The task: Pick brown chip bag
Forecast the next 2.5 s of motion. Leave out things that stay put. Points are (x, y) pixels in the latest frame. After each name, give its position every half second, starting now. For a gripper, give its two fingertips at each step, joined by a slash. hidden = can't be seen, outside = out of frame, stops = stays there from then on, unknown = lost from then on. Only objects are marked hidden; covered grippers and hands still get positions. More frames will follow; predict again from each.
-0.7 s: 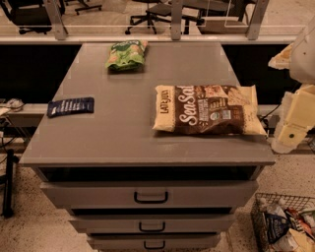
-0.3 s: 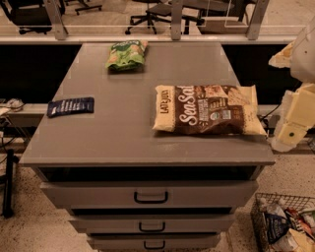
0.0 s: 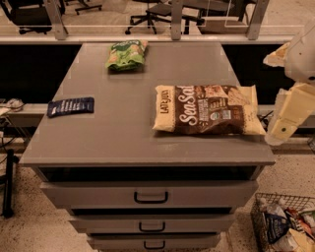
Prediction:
brown chip bag: (208, 110) (208, 110) (208, 110) (205, 111) (202, 102) (198, 87)
robot gripper: (272, 141)/(265, 61) (247, 134)/(244, 67) (227, 133)/(226, 76) (214, 126)/(213, 91) (209, 110)/(208, 89) (208, 88)/(209, 77)

